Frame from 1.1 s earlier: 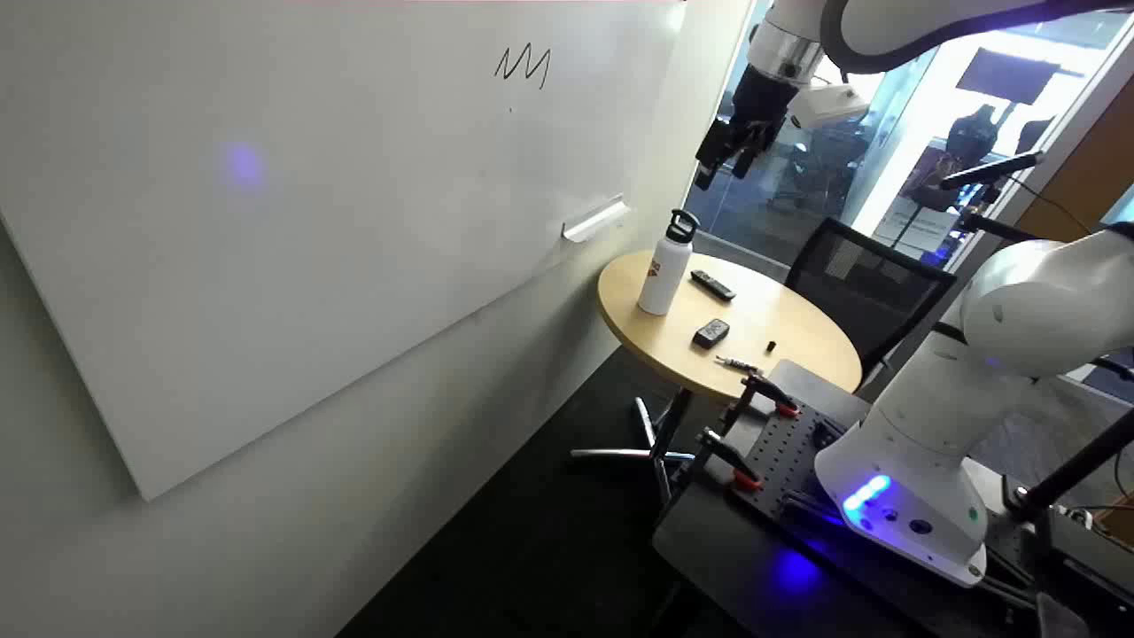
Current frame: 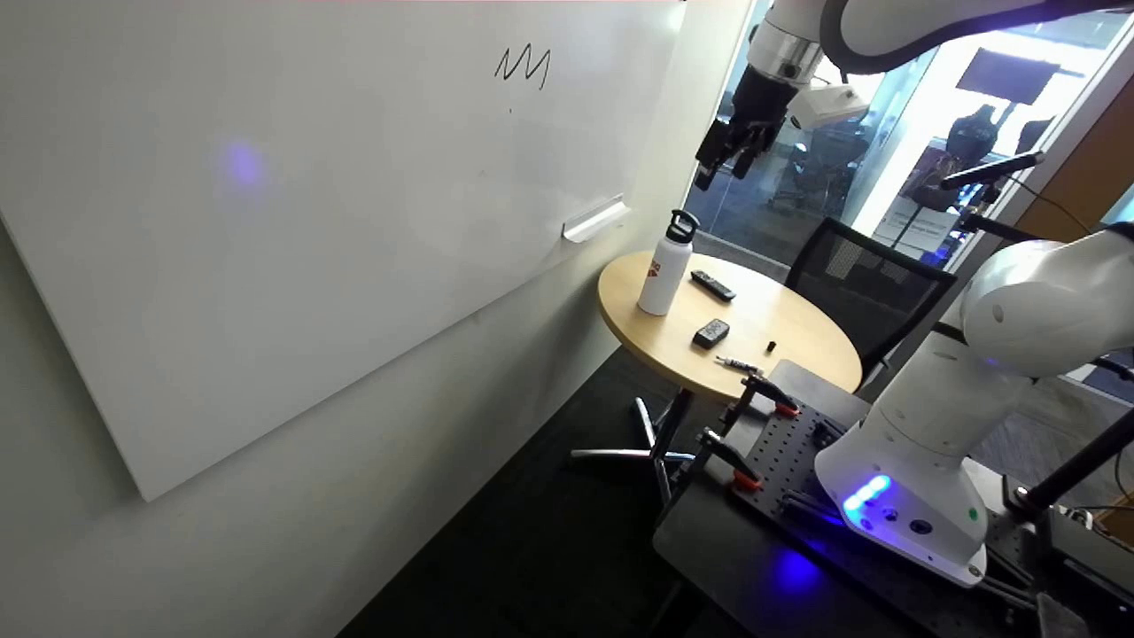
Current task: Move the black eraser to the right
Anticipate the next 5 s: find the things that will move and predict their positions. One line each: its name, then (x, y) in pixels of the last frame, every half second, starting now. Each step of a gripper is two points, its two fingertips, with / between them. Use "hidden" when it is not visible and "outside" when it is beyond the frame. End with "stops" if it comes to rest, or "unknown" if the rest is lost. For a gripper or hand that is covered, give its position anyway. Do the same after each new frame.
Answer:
gripper: (734, 175)/(701, 186) (752, 187)/(712, 189) (762, 239)/(721, 229) (757, 254)/(717, 242) (758, 271)/(721, 254) (757, 301)/(728, 280) (756, 302)/(727, 281) (749, 309)/(720, 291) (738, 322)/(709, 307) (733, 331)/(707, 319) (730, 330)/(713, 323)

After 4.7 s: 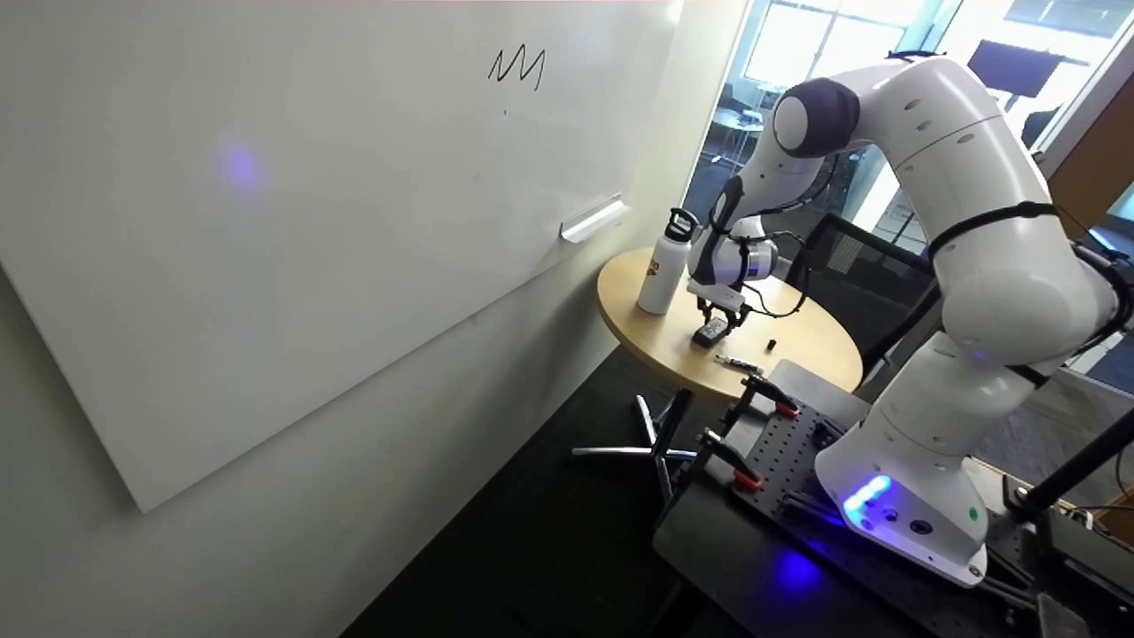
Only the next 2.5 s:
black eraser: (711, 333) (726, 317) (734, 302) (732, 301) (729, 311) (728, 314)
gripper: (730, 332)/(709, 323) (737, 323)/(721, 316) (749, 297)/(730, 294) (739, 293)/(722, 295) (745, 294)/(716, 297) (762, 289)/(730, 287)

